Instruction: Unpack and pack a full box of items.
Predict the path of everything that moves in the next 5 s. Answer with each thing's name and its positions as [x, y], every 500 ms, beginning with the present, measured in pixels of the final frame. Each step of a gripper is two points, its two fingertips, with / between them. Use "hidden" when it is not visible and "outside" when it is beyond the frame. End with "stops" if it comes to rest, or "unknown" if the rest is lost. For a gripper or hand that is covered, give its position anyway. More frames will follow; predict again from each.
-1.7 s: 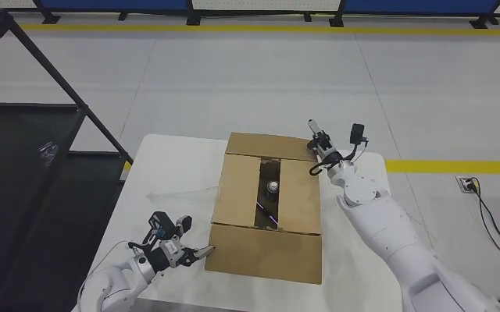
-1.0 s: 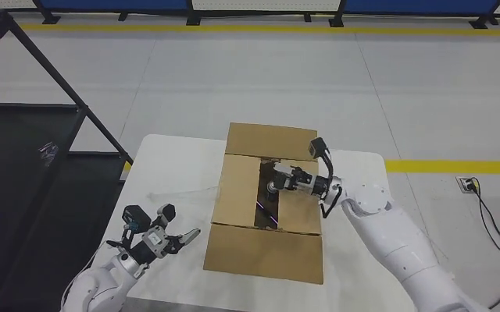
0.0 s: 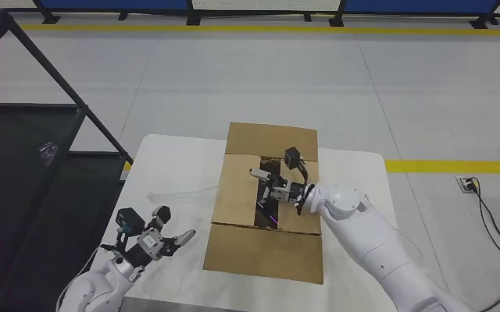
robot's left gripper: [164, 206]/[195, 233] [173, 205]/[205, 235] [179, 196]/[212, 227] [165, 185]/[201, 205] [150, 192]/[187, 208] [148, 201]/[184, 212] [152, 206]/[186, 216] [148, 198]/[183, 210] [149, 178]/[191, 204] [213, 174]/[244, 208] [234, 180]/[262, 212]
robot's right gripper: [252, 169]/[255, 192] [241, 159]/[239, 182] [214, 167]/[216, 182] [203, 176]/[206, 189] [228, 165]/[222, 174] [284, 164]/[261, 171] [304, 173]/[278, 180] [310, 177]/[281, 181] [327, 185]/[295, 182] [375, 198]/[334, 190] [391, 200]/[348, 191]

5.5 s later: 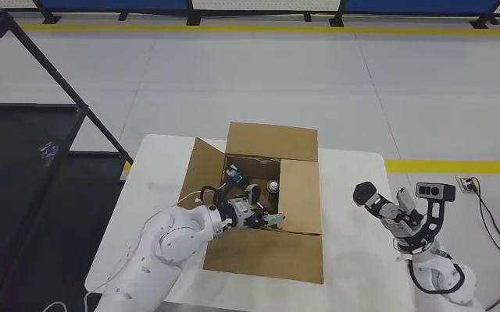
robot's left gripper: [256, 188]/[284, 218] [270, 200]/[299, 215] [280, 199]/[305, 208] [286, 189]/[311, 199] [293, 175]/[319, 183] [300, 173]/[327, 181] [302, 172]/[330, 179] [313, 175]/[342, 185] [326, 181]/[357, 195] [330, 187]/[362, 201] [334, 189]/[367, 202]
robot's right gripper: [405, 191]/[356, 186] [434, 194]/[378, 188] [435, 192]/[378, 186] [432, 190]/[377, 186] [388, 199]/[359, 209] [353, 211]/[334, 223] [348, 213]/[326, 225] [427, 202]/[380, 203] [472, 220]/[413, 213] [475, 222]/[416, 215] [478, 222]/[419, 216]

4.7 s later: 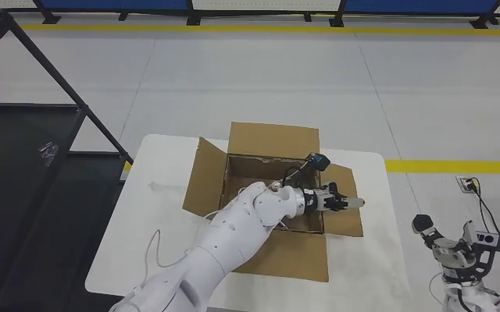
small spray can: [275, 190] [275, 190] [275, 190] [275, 190] [275, 190] [275, 190] [275, 190] [275, 188] [274, 186] [305, 190] [344, 195]
robot's left gripper: [332, 190]/[365, 203] [334, 182]/[366, 196] [318, 150]/[345, 164] [237, 142]/[256, 157] [210, 149]/[226, 164] [184, 149]/[189, 146] [179, 164]/[184, 159] stops
robot's right gripper: [476, 223]/[417, 216] [478, 222]/[419, 216] [450, 216]/[401, 202] [345, 204]/[343, 179] [338, 203]/[339, 179] [259, 222]/[286, 185] [254, 200]/[286, 176] [258, 196]/[285, 178] [265, 186]/[274, 180] [305, 160]/[316, 155] [383, 167]/[394, 168]

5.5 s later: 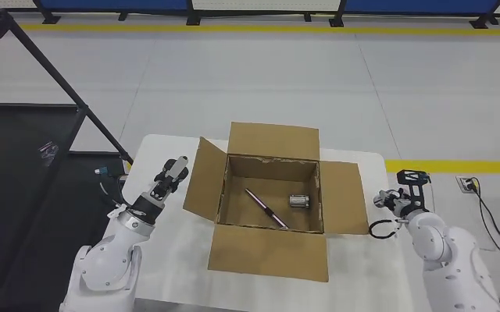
long metal rod: [266, 208] [266, 208] [266, 208] [266, 208] [266, 208] [266, 208] [266, 208] [267, 208] [271, 209] [262, 198] [279, 176]
robot's left gripper: [179, 164]/[184, 159] [179, 164]/[184, 159] [179, 164]/[184, 159] [179, 164]/[184, 159] [163, 165]/[165, 162] [158, 169]/[158, 166] stops
robot's right gripper: [383, 191]/[394, 193] [376, 195]/[391, 196] [380, 171]/[425, 177] [306, 162]/[348, 135] [240, 207]/[267, 172] [249, 214]/[277, 186] [259, 212]/[277, 198] [261, 215]/[273, 205] [266, 205]/[266, 205] [258, 197]/[258, 196] [274, 174]/[275, 174]

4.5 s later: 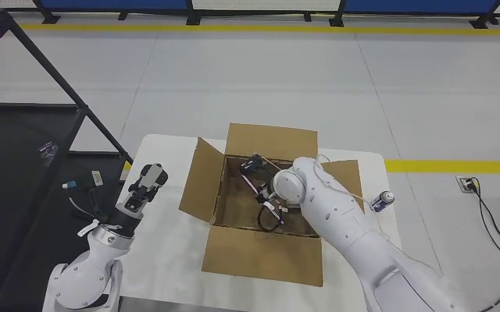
long metal rod: [262, 198] [279, 176] [368, 189] [377, 225] [369, 235] [361, 237] stops
robot's right gripper: [258, 197]/[258, 196] [274, 174]/[275, 174] [377, 174]/[378, 174] [374, 225]/[375, 225] [361, 228]/[362, 228] [353, 228]/[355, 227] [347, 227]/[363, 227] [368, 195]/[395, 195] [296, 190]/[327, 166] [263, 216]/[286, 182] [277, 213]/[299, 180]

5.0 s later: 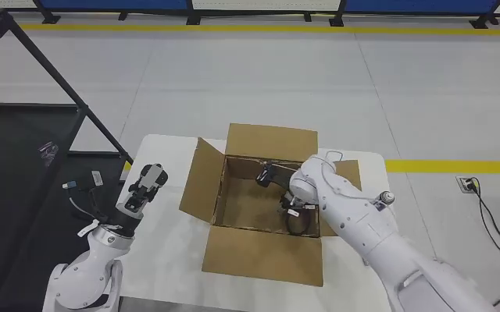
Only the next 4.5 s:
short metal cylinder: [296, 204] [296, 204] [295, 204] [279, 197] [267, 190] [266, 182] [348, 173] [400, 192] [409, 198] [410, 216]
robot's right gripper: [277, 213]/[299, 180] [283, 215]/[299, 189] [287, 209]/[296, 196] [272, 204]/[281, 192] [257, 198]/[264, 185] [260, 190]/[270, 175] [330, 177]/[345, 166] [388, 195]/[405, 190] [384, 195]/[401, 190] [399, 219]/[415, 218]

